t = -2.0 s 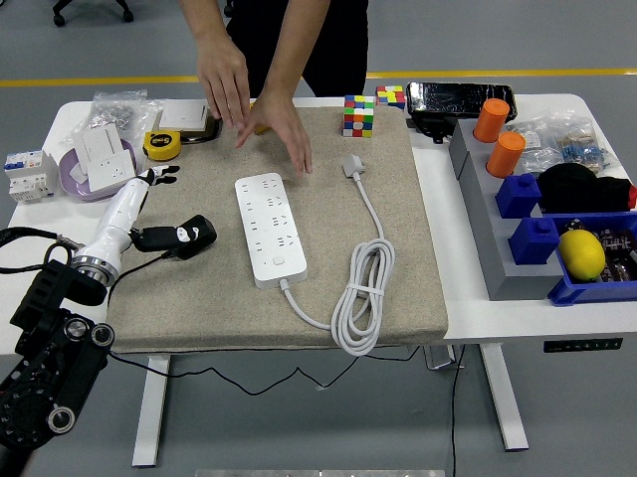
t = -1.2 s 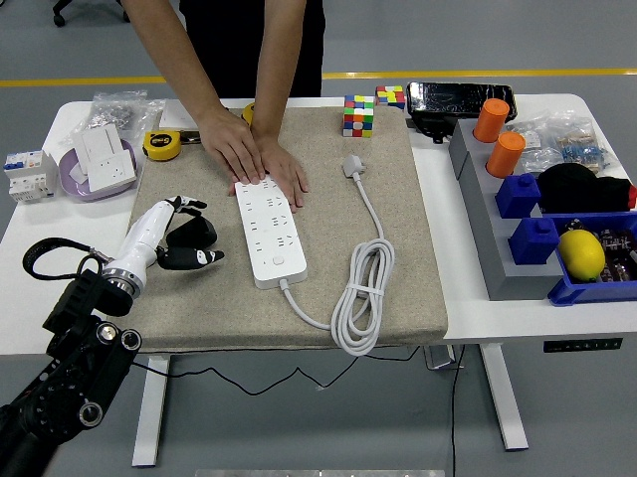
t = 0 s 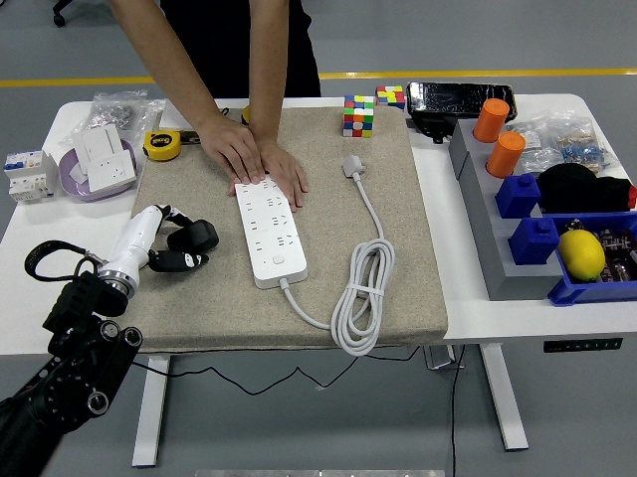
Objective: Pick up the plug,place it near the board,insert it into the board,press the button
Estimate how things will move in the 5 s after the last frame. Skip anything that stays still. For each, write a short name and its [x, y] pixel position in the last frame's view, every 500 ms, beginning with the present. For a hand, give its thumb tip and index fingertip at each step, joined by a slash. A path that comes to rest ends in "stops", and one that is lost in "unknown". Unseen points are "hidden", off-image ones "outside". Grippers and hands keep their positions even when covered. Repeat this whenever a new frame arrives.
black power adapter plug: [193, 238] [191, 235] [195, 223] [206, 198] [233, 191] [246, 197] [256, 207] [252, 212] [242, 215] [237, 217] [236, 219]
white and black robot hand: [208, 258]/[194, 226] [206, 248]/[189, 222] [211, 236]/[190, 211] [222, 213]/[200, 186] [247, 208]/[226, 177] [258, 213]/[242, 181] [267, 224]/[253, 191] [262, 230]/[252, 195] [251, 232]/[242, 198] [247, 233]/[238, 200] [246, 235]/[238, 201]

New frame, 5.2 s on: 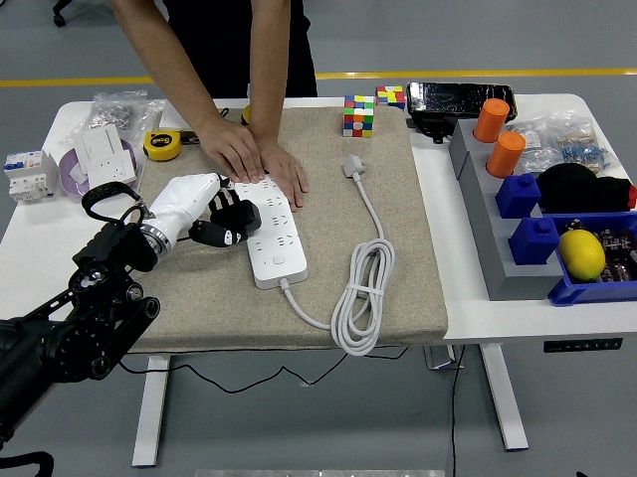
white and black robot hand: [246, 236]/[238, 202] [245, 240]/[238, 205] [245, 240]/[238, 205] [245, 241]/[239, 206] [245, 241]/[242, 205] [244, 241]/[243, 205] [245, 244]/[244, 202] [247, 228]/[239, 184] [245, 178]/[222, 156] [235, 206]/[225, 191] [238, 218]/[225, 200]

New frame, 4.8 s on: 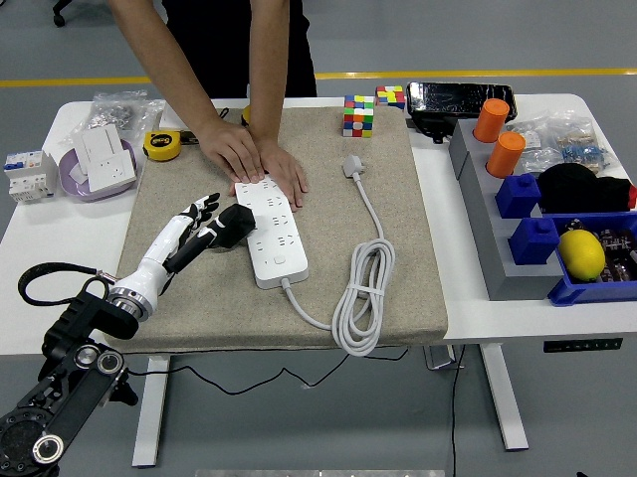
white and black robot hand: [230, 214]/[219, 195] [250, 225]/[235, 207] [262, 229]/[241, 207] [276, 226]/[255, 204] [293, 230]/[272, 205] [307, 238]/[284, 209] [296, 232]/[268, 198] [274, 234]/[239, 200] [282, 244]/[248, 209] [293, 242]/[259, 204] [301, 234]/[270, 194]

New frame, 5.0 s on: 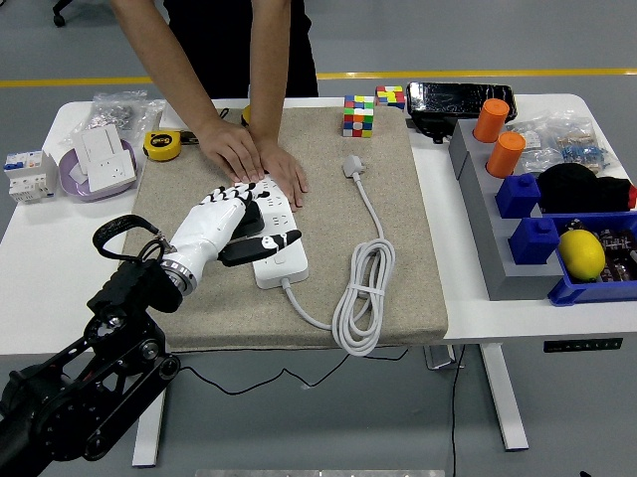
white and black robot hand: [301, 234]/[270, 194] [320, 235]/[291, 189] [267, 263]/[277, 238] [272, 278]/[282, 258] [271, 277]/[281, 258] [273, 275]/[284, 255] [269, 279]/[281, 259] [261, 254]/[273, 238] [245, 196]/[247, 181] [215, 182]/[217, 142] [246, 210]/[231, 164]

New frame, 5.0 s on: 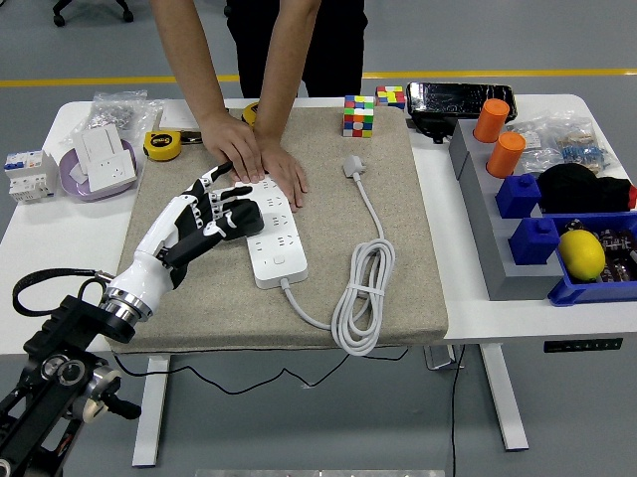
white and black robot hand: [246, 210]/[231, 164] [247, 266]/[245, 223] [254, 267]/[268, 240] [260, 282]/[275, 253] [265, 288]/[280, 258] [266, 286]/[281, 256] [265, 289]/[281, 260] [263, 290]/[279, 261] [268, 252]/[282, 224] [267, 192]/[263, 162] [269, 179]/[246, 138]

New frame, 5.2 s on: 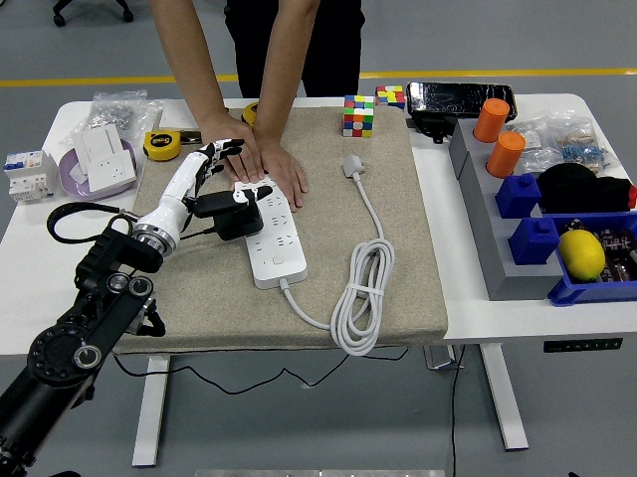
black power adapter plug: [239, 221] [239, 221] [239, 221] [239, 221] [239, 221] [238, 220] [237, 219] [235, 218] [230, 211] [196, 206] [189, 219]
white and black robot hand: [272, 189]/[244, 141] [268, 224]/[248, 176] [262, 232]/[248, 187] [259, 236]/[247, 195] [256, 236]/[245, 199] [255, 236]/[242, 202] [253, 235]/[237, 202] [252, 235]/[234, 201] [248, 227]/[228, 194] [216, 220]/[193, 192] [209, 234]/[186, 206]
human hand on the left: [256, 159]/[263, 179] [256, 159]/[263, 179] [256, 159]/[263, 179] [256, 159]/[263, 179] [256, 159]/[263, 179] [256, 159]/[262, 179] [256, 159]/[262, 179] [256, 159]/[262, 179] [256, 159]/[262, 179] [256, 159]/[263, 179] [245, 99]/[249, 104]

